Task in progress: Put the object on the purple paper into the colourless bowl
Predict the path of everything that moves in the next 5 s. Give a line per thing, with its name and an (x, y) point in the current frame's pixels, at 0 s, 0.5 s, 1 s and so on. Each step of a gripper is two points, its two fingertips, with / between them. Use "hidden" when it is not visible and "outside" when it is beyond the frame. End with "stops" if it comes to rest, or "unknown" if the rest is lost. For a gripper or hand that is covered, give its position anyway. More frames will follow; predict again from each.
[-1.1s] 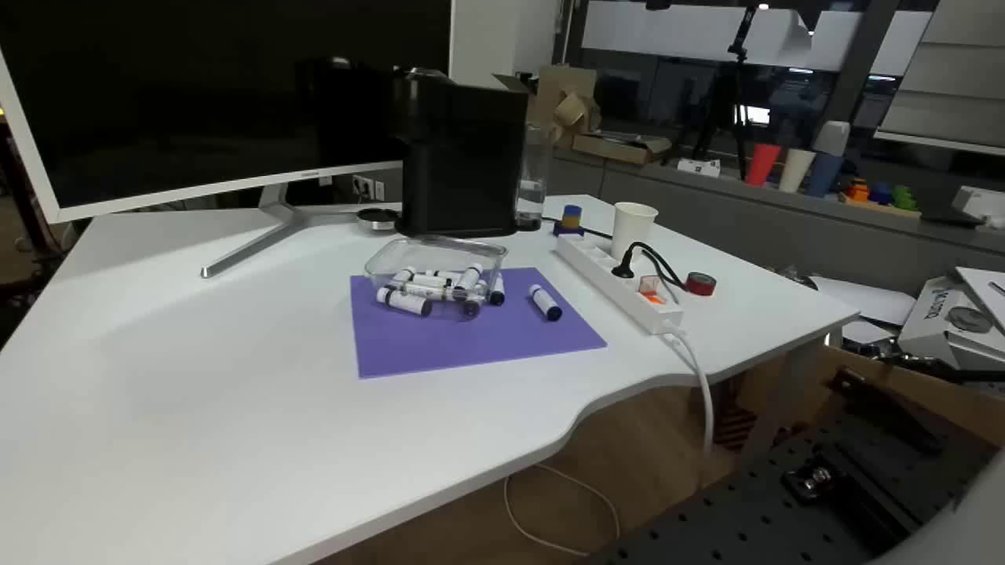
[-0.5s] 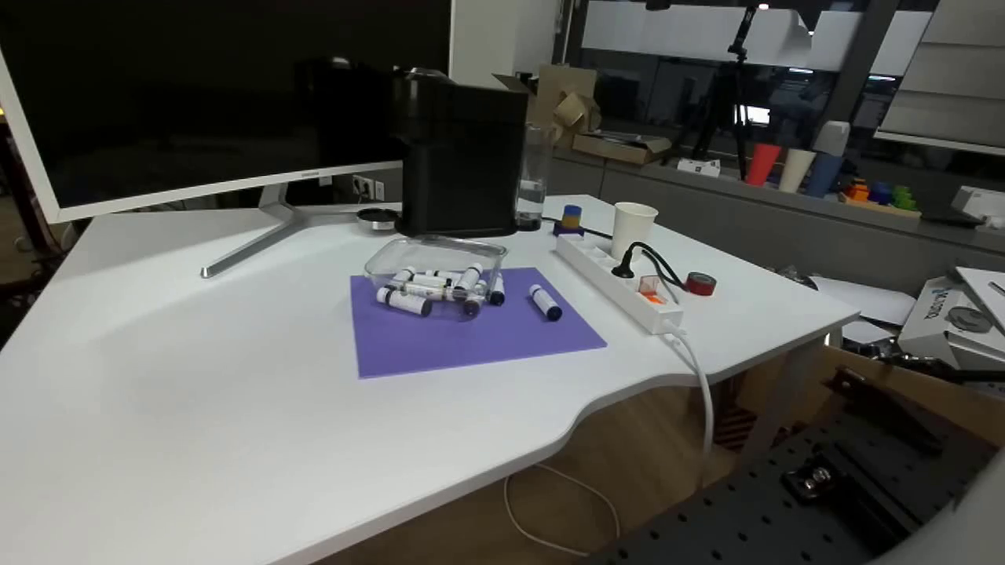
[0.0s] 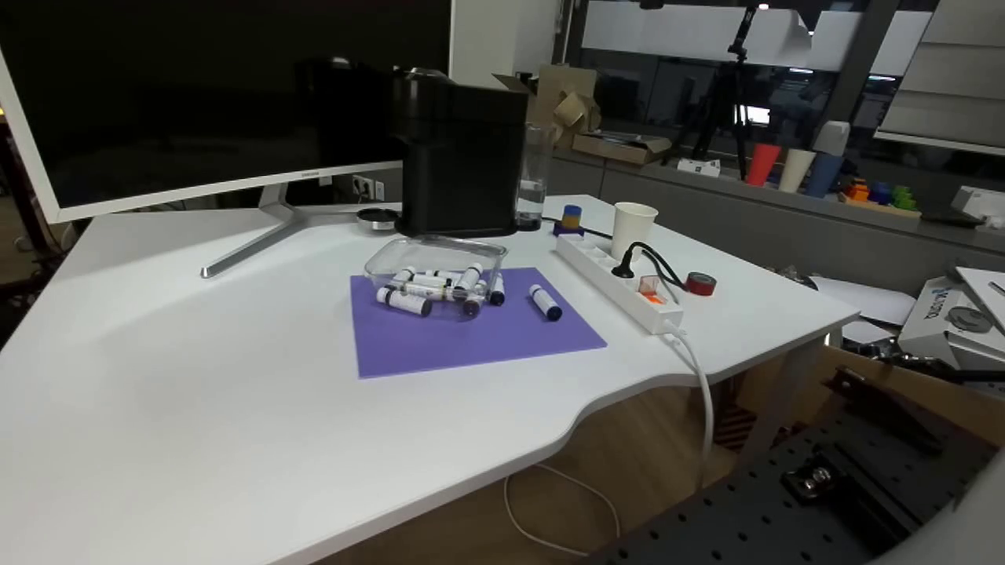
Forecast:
white bottle with dark cap: (545, 303) (545, 303) (545, 303) (545, 303) (545, 303) (545, 303) (546, 303) (548, 303) (548, 296) (523, 236) (466, 217)
gripper: (645, 5)/outside (618, 65)/(555, 59) (615, 156)/(562, 158) (614, 175)/(564, 178) (612, 208)/(562, 214) (596, 256)/(550, 268) (581, 277)/(537, 290) (568, 292)/(535, 303) (549, 294)/(536, 297) (523, 231)/(510, 234) (463, 209)/(451, 213)

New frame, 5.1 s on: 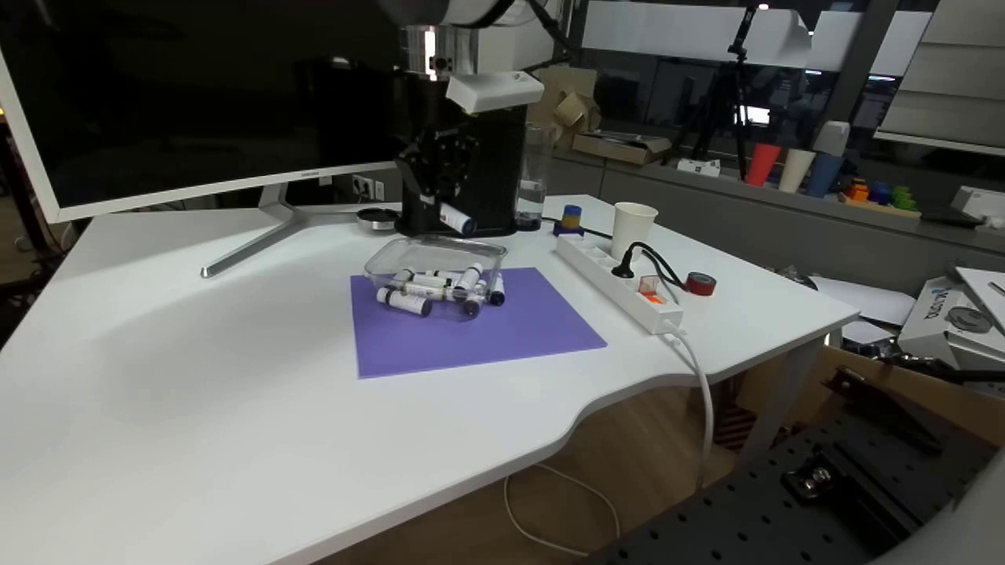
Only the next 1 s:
white bottle with dark cap: (449, 215) (449, 253) (440, 277)
gripper: (447, 212)/(435, 217) (447, 237)/(437, 244) (465, 246)/(443, 260)

